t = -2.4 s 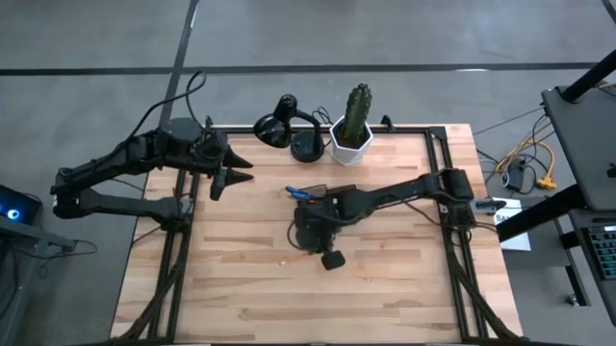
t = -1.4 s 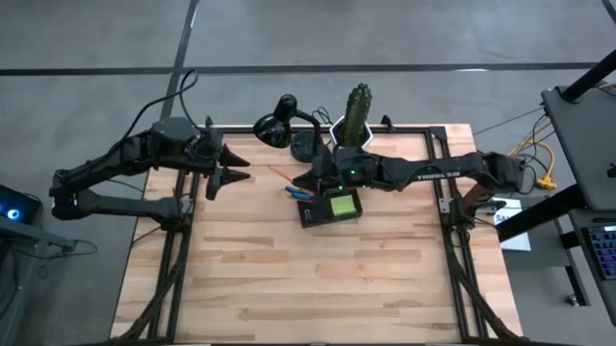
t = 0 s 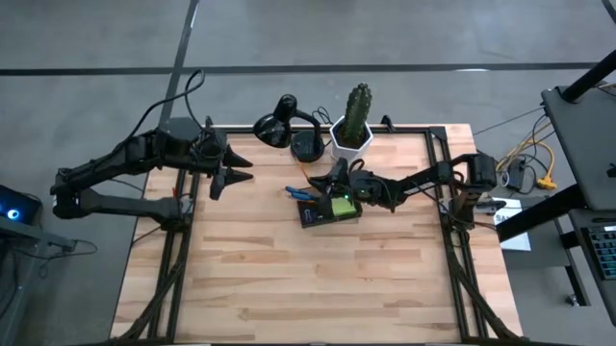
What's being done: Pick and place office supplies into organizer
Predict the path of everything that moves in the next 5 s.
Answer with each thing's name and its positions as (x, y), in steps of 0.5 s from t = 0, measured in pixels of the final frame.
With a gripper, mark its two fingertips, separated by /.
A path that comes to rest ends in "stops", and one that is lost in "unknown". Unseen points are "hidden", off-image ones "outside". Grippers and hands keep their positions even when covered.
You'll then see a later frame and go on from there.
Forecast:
robot's left gripper: (252, 164)/(252, 174) (252, 164)/(252, 174) (252, 164)/(252, 174) (252, 164)/(252, 174) (252, 164)/(253, 173) (252, 129)/(254, 141) (269, 122)/(271, 131) (273, 136)/(273, 136) (261, 174)/(261, 174) (239, 184)/(239, 184) (239, 193)/(239, 193)
robot's right gripper: (308, 179)/(308, 179) (308, 186)/(308, 186) (309, 188)/(309, 187) (309, 189)/(309, 187) (309, 184)/(311, 179) (346, 179)/(347, 176) (387, 189)/(387, 189) (393, 187)/(393, 187) (397, 182)/(397, 182) (397, 180)/(397, 180) (392, 196)/(392, 196)

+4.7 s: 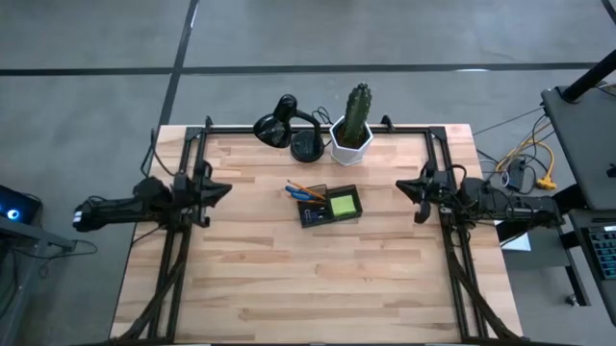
robot's left gripper: (233, 188)/(233, 188) (239, 195)/(239, 195) (242, 199)/(242, 199) stops
robot's right gripper: (395, 183)/(395, 183) (388, 201)/(388, 201) stops

